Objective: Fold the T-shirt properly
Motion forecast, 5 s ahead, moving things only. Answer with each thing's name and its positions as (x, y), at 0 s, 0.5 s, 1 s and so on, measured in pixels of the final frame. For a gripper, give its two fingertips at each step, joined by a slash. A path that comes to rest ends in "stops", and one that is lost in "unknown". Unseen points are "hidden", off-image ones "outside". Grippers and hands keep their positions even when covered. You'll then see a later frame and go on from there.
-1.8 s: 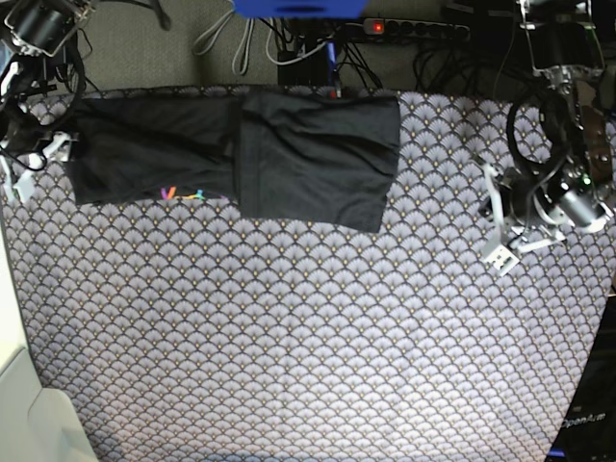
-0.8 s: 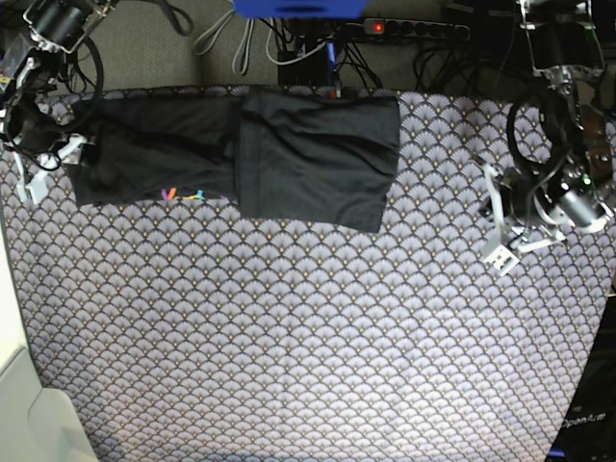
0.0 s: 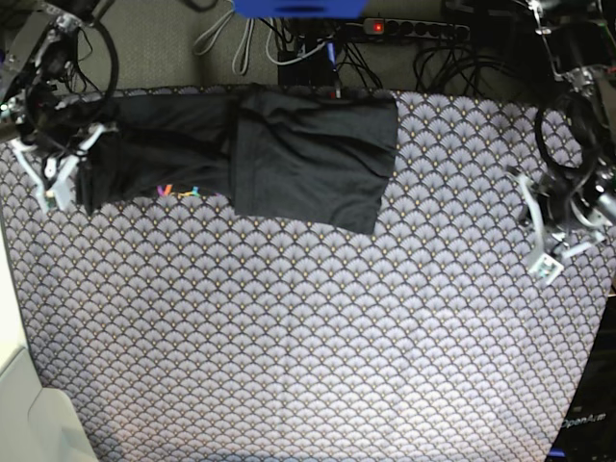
black T-shirt with colorful print: (244, 155) (272, 157) (286, 158) (300, 158) (311, 159) stops
robot's left gripper: (524, 221)/(523, 221) (572, 202)/(572, 202) (607, 176)/(606, 175) (607, 174)/(607, 174) (606, 164)/(605, 164) (606, 165)/(605, 164) (606, 164)/(605, 164) (605, 164)/(604, 164) (604, 163)/(604, 163) (604, 158)/(602, 157) (587, 200)/(552, 190)
robot's right gripper: (95, 157)/(91, 157) (167, 166)/(163, 168) (255, 184)/(251, 187) (341, 164)/(337, 169) (342, 177)/(339, 181) (350, 172)/(346, 177) (360, 163)/(335, 198) (306, 189)/(303, 192) (363, 119)/(362, 120) (323, 121)/(322, 123) (234, 173)/(233, 174)

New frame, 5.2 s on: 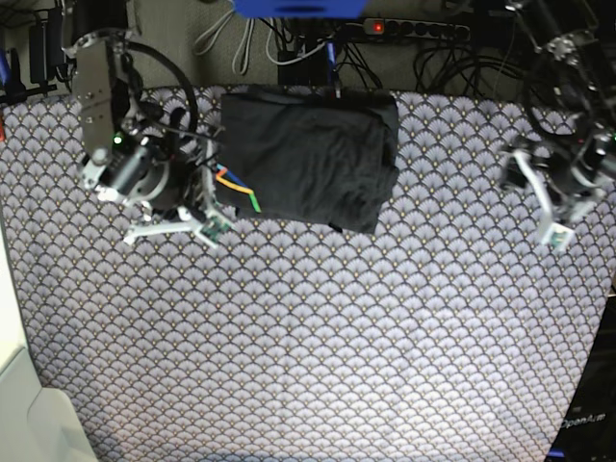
black T-shirt with colorful print: (307, 159) (307, 159) (307, 159) (303, 159) (295, 159) (288, 171) (274, 189) (252, 194) (245, 199) stops
robot's left gripper: (539, 200)/(504, 186) (464, 218)/(429, 201) (392, 196)/(358, 180) (375, 172)/(345, 162) (352, 168)/(336, 163) (354, 195)/(347, 190) (298, 252)/(294, 243) (239, 246)/(239, 235) (235, 261)/(236, 251) (236, 298)/(243, 235) (381, 375)/(334, 325)
robot's right gripper: (207, 201)/(206, 203) (154, 211)/(152, 212) (153, 208)/(152, 208) (153, 207)/(152, 208) (153, 200)/(152, 200) (146, 201)/(145, 202) (91, 201)/(90, 202) (57, 192)/(56, 192) (61, 175)/(60, 175) (62, 175)/(61, 176) (97, 188)/(96, 188)

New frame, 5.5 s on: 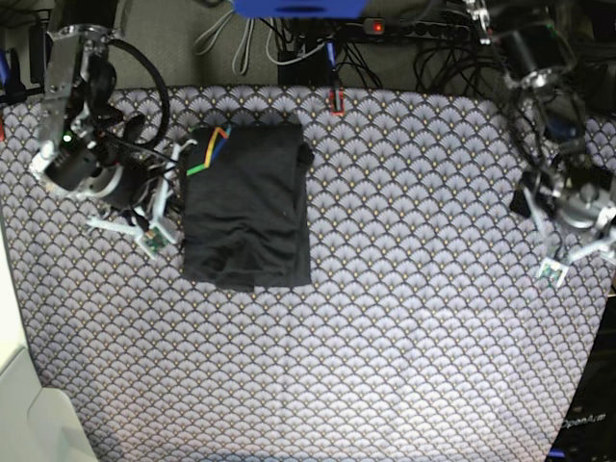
robot's left gripper: (591, 241)/(536, 217) (610, 193)/(556, 174) (612, 167)/(560, 151) (614, 136)/(568, 122) (603, 72)/(557, 59) outside outside outside (478, 0)/outside (435, 3)/outside (411, 4)/outside
robot's right gripper: (178, 207)/(177, 208) (237, 147)/(236, 148) (202, 150)/(201, 151) (71, 138)/(70, 139) (8, 79)/(7, 79) (10, 14)/(9, 14) outside outside outside outside outside

